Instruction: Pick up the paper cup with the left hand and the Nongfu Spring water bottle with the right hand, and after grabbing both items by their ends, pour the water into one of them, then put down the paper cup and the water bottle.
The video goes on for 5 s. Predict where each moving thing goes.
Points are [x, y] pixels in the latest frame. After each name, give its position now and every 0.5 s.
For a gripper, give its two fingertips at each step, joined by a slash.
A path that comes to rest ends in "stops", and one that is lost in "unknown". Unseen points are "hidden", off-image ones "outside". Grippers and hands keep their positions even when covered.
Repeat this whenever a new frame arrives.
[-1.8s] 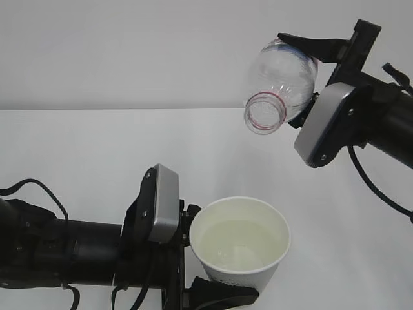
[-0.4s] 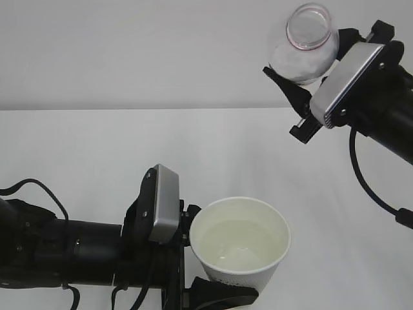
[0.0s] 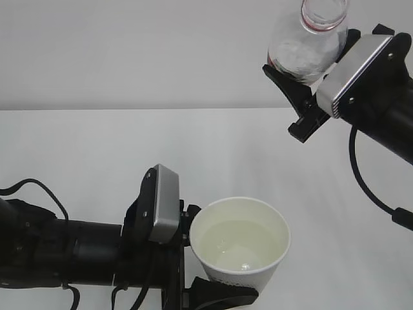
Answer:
clear water bottle with red label: [307, 41] [311, 37] [316, 33] [320, 33] [324, 35] [331, 39] [340, 42] [356, 38] [358, 43] [371, 42] [382, 44]
robot's right gripper: [271, 68]/[298, 37] [270, 67]/[298, 38] [275, 62]/[304, 37] [277, 59]/[306, 37] [281, 63]/[310, 46] [288, 71]/[317, 57] [301, 72]/[331, 62] [317, 67]/[348, 60] [318, 75]/[349, 68] [333, 72]/[364, 69] [347, 75]/[373, 73]

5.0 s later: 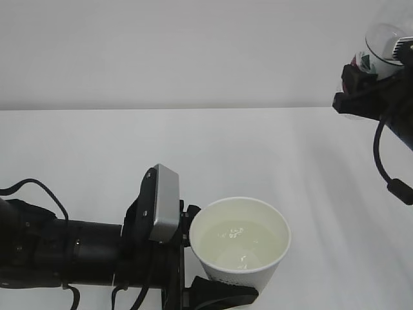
clear water bottle with red label: [383, 44] [368, 53] [359, 64] [359, 73] [356, 83] [352, 92] [348, 101] [344, 109] [341, 116] [337, 124] [335, 130]
robot's right gripper: [347, 76]/[373, 73] [328, 87]/[353, 82] [328, 95]/[351, 91] [327, 108]/[350, 104] [327, 115]/[349, 111] [326, 120]/[349, 116] [323, 137]/[344, 133] [318, 143]/[339, 139] [314, 150]/[335, 146] [312, 157]/[332, 153] [312, 152]/[332, 148]

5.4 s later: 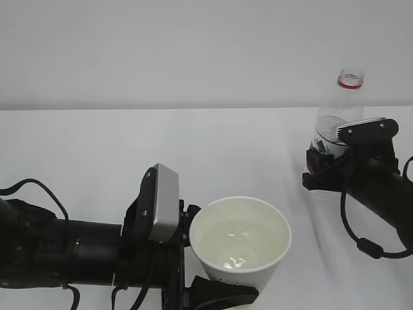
white paper cup: [239, 249] [239, 249] [239, 249] [239, 249] [239, 249] [239, 249] [239, 249] [239, 249] [239, 246] [233, 226] [225, 208]
robot's left gripper: [244, 245]/[253, 293] [244, 245]/[253, 293] [244, 245]/[253, 293] [244, 245]/[253, 293] [244, 245]/[253, 293] [244, 245]/[253, 293] [244, 245]/[253, 293] [244, 245]/[253, 293] [243, 242]/[253, 289] [237, 222]/[252, 262] [228, 206]/[247, 239]
robot's right gripper: [310, 159]/[330, 155] [310, 154]/[330, 151] [310, 154]/[330, 151] [305, 155]/[334, 151] [304, 157]/[336, 152] [310, 162]/[343, 157] [316, 160]/[350, 156] [326, 161]/[361, 157] [334, 154]/[372, 149] stops

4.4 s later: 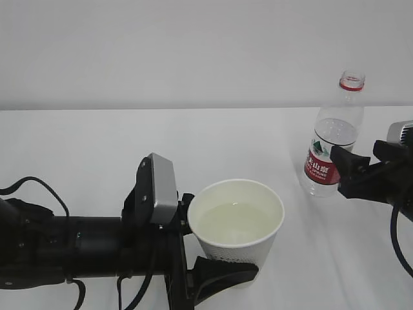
white paper cup: [236, 231] [227, 213] [221, 200] [210, 185] [186, 167] [155, 151] [123, 137] [90, 128] [64, 123] [43, 120] [40, 122]
robot's left gripper: [239, 227]/[253, 270] [231, 209]/[249, 244] [221, 200]/[241, 230] [211, 185]/[234, 211] [188, 169]/[210, 189] [158, 153]/[180, 168] [125, 141]/[148, 152] [95, 133]/[119, 140] [66, 128]/[92, 133] [48, 126]/[75, 129] [43, 129]/[70, 131]

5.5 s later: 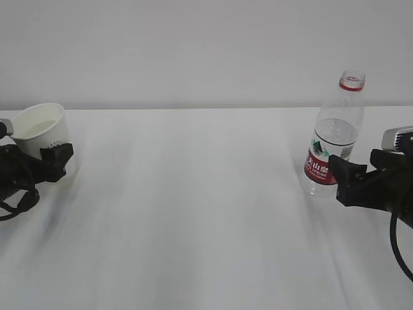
white paper cup: [44, 140] [42, 149] stops
robot's left gripper: [45, 147]/[72, 148] [43, 153]/[69, 153] [42, 153]/[69, 153] [42, 153]/[76, 153] [34, 154]/[70, 155] [25, 184]/[61, 184] [16, 188]/[54, 188] outside/[38, 143] outside/[14, 112] outside outside
robot's right gripper: [331, 164]/[368, 159] [331, 165]/[368, 160] [331, 168]/[368, 163] [331, 168]/[368, 163] [331, 168]/[368, 163] [331, 168]/[368, 163] [337, 151]/[376, 145] [351, 133]/[391, 127] [366, 119]/[409, 113] [386, 108]/outside [409, 105]/outside

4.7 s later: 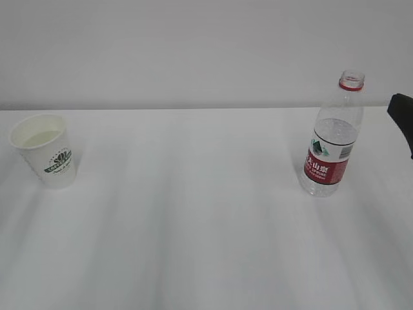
robot's right gripper: [394, 105]/outside outside outside outside outside outside outside outside stops

